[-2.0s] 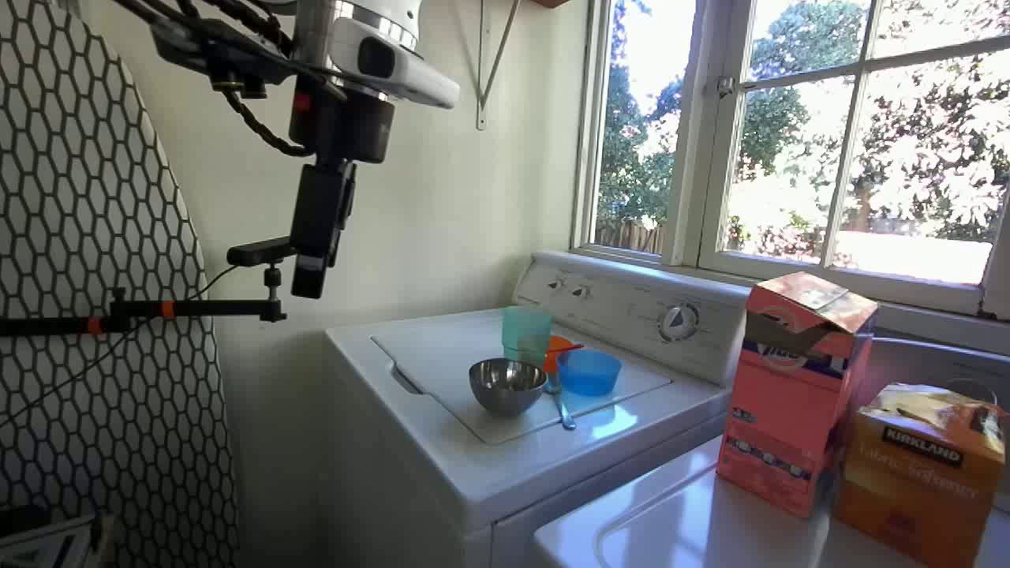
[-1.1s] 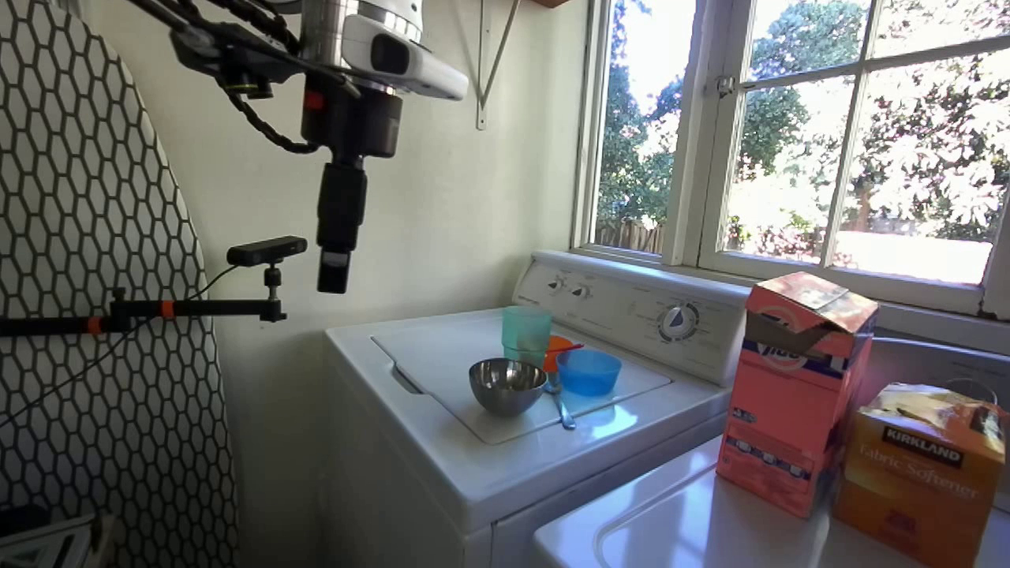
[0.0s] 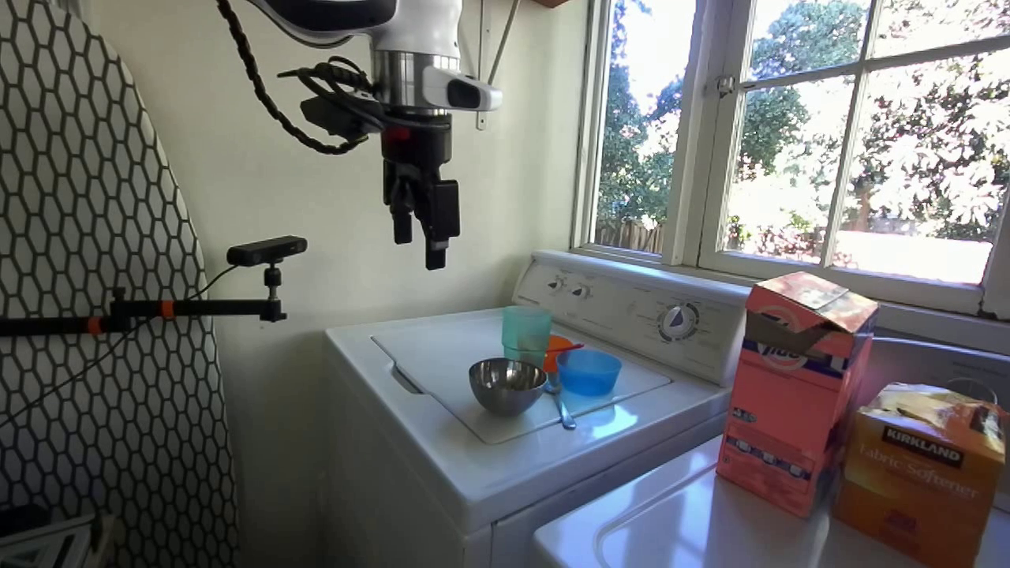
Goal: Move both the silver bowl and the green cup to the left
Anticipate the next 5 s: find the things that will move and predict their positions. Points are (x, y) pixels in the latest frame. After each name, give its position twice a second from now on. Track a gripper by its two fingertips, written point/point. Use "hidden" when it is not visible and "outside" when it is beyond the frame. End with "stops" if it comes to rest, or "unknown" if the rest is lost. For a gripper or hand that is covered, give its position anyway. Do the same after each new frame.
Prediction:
silver bowl: (507, 387) (507, 387) (507, 387) (507, 387) (507, 387) (507, 387) (507, 387) (501, 386) (500, 385) (506, 384) (492, 370)
gripper: (436, 269)/(405, 246) (487, 283)/(446, 258) (524, 332)/(484, 304) (550, 378)/(511, 344) (543, 412)/(506, 372) (531, 415)/(503, 383) (527, 408)/(510, 388) (521, 403)/(511, 390) (516, 397)/(515, 396) (529, 401)/(528, 400) (524, 377)/(523, 376)

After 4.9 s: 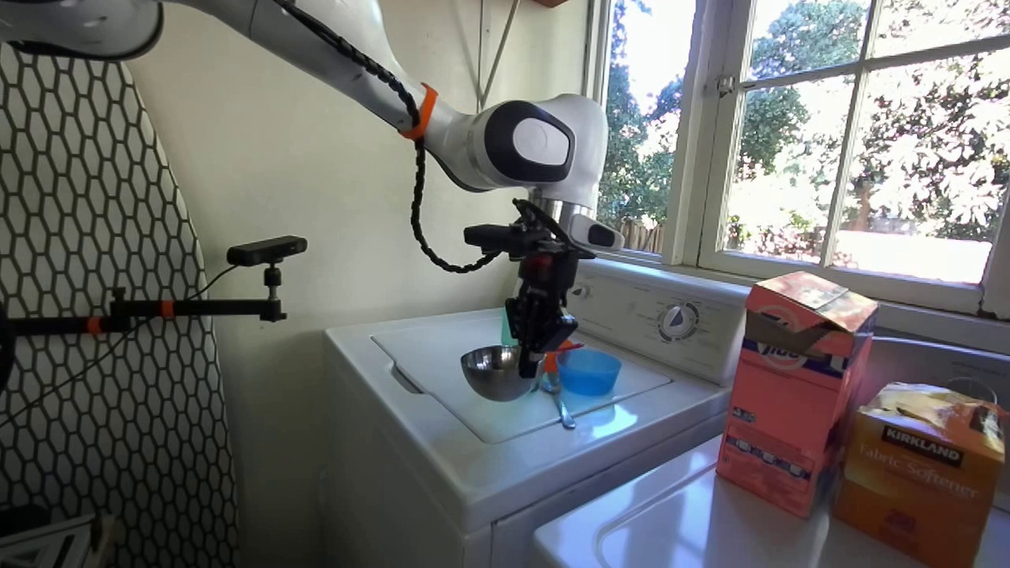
silver bowl: (499, 372) (451, 358) (414, 329) (395, 304) (399, 295) (415, 272) (431, 260) (436, 259) (434, 279) (435, 296) (441, 305)
gripper: (529, 379)/(527, 378) (481, 361)/(479, 360) (445, 330)/(444, 330) (423, 297)/(422, 296) (428, 294)/(426, 293) (442, 266)/(441, 266) (460, 252)/(459, 252) (465, 252)/(464, 252) (456, 277)/(455, 277) (457, 302)/(456, 302) (458, 309)/(457, 309)

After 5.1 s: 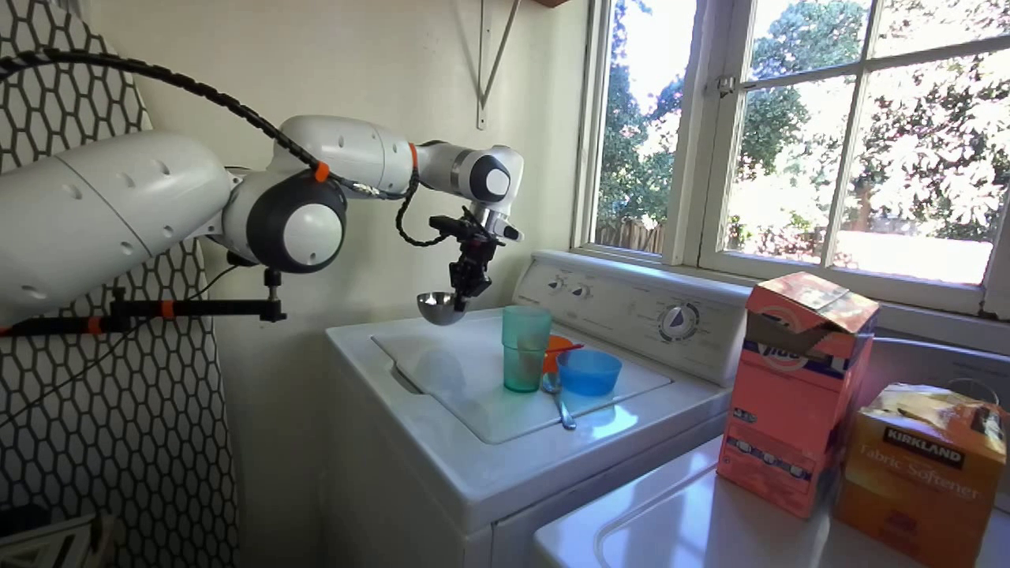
gripper: (459, 311)/(458, 311) (459, 322)/(459, 322) (462, 326)/(456, 322) (471, 319)/(453, 308) (487, 292)/(466, 282) (499, 275)/(480, 271) (485, 250)/(470, 253) (500, 260)/(486, 264) (527, 286)/(510, 285) (517, 287)/(495, 284) (518, 288)/(496, 285)

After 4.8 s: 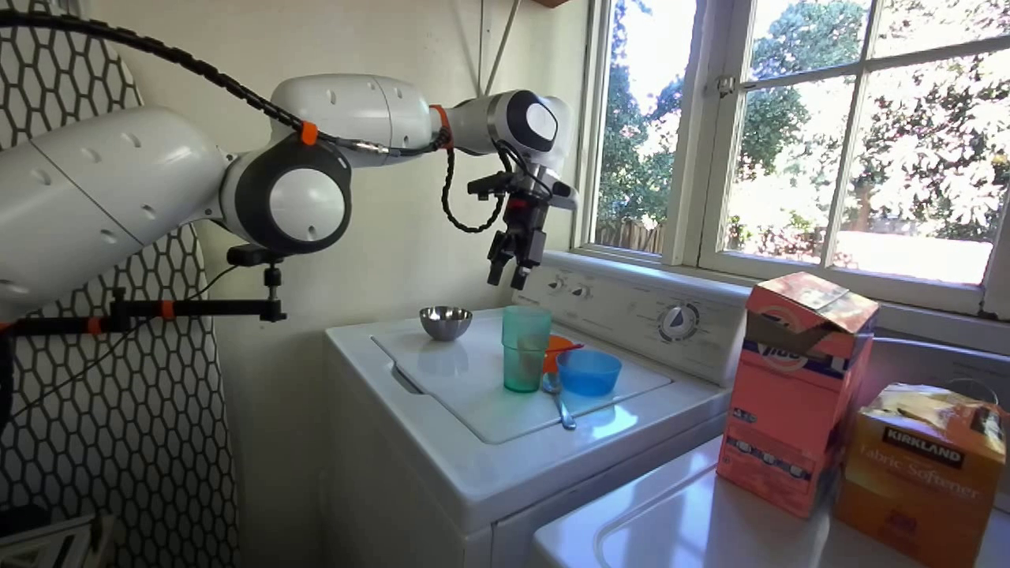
green cup: (526, 349) (526, 349) (526, 349) (526, 349) (529, 348) (533, 347) (530, 329) (538, 287) (532, 245) (533, 234) (516, 230)
gripper: (516, 289)/(494, 285) (517, 289)/(492, 286) (534, 309)/(505, 302) (535, 318)/(506, 310) (526, 322)/(514, 319) (522, 321)/(520, 321) (515, 307)/(514, 307) (527, 262)/(526, 262) (520, 221)/(518, 222) (515, 220)/(513, 220) (501, 216)/(499, 216)

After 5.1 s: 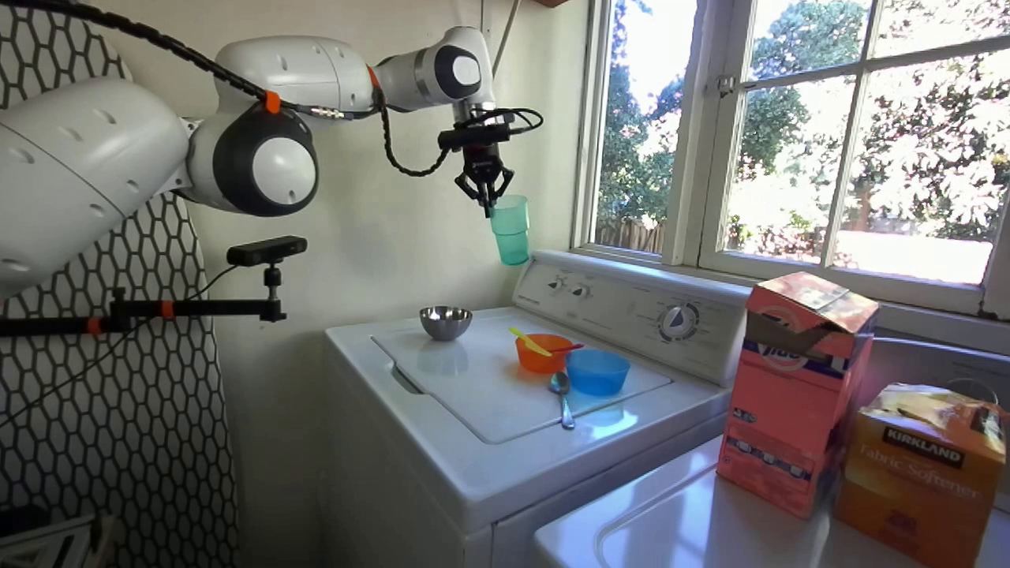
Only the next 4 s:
green cup: (510, 229) (502, 247) (501, 263) (501, 279) (502, 295) (500, 308) stops
gripper: (493, 217)/(492, 217) (483, 234)/(481, 234) (483, 236)/(481, 236) (479, 266)/(477, 267) (485, 281)/(483, 281) (485, 293)/(483, 293) (487, 298)/(480, 298) (496, 290)/(467, 293) (498, 256)/(460, 260)

